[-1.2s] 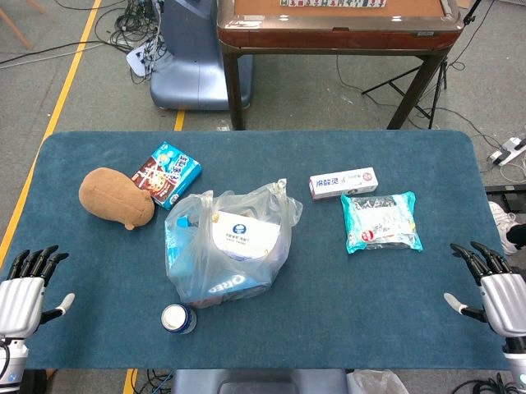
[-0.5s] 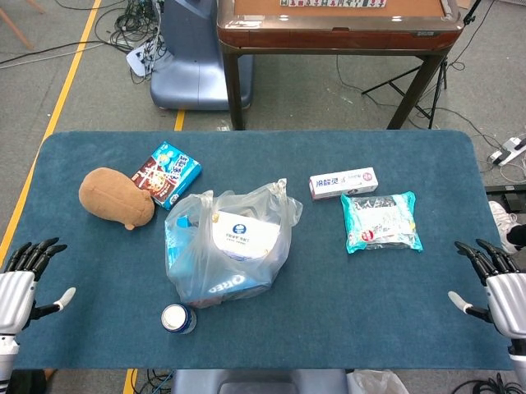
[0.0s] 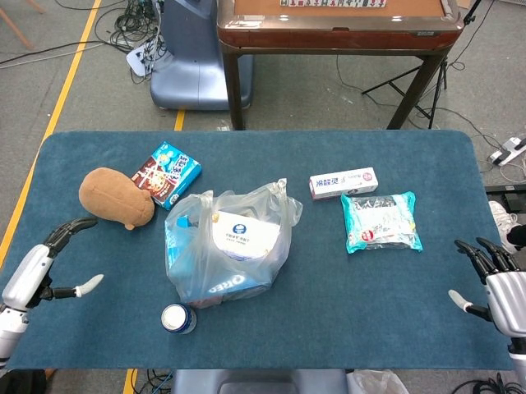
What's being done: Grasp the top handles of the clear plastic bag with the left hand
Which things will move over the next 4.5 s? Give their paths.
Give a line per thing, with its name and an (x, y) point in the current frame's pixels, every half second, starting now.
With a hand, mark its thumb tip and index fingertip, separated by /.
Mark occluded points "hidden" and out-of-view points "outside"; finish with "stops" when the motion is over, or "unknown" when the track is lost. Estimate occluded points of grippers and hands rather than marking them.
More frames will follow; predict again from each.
clear plastic bag of groceries: (230, 246) (230, 246) (230, 246) (230, 246) (231, 246) (233, 248) (234, 248) (236, 248) (234, 250) (249, 249)
left robot hand: (103, 276)/(97, 221) (156, 277)/(173, 219) (187, 266)/(214, 217) (212, 251)/(243, 213) (243, 237)/(266, 205) (274, 234)/(297, 205) (289, 223)/(312, 199) (296, 220)/(317, 201) (293, 224)/(306, 213) (275, 207)/(282, 207)
right robot hand: (450, 291)/(455, 240) (450, 290)/(455, 240) (452, 291)/(458, 240) (455, 291)/(461, 241) (456, 291)/(462, 241) (458, 292)/(465, 242) (461, 292)/(468, 242) stops

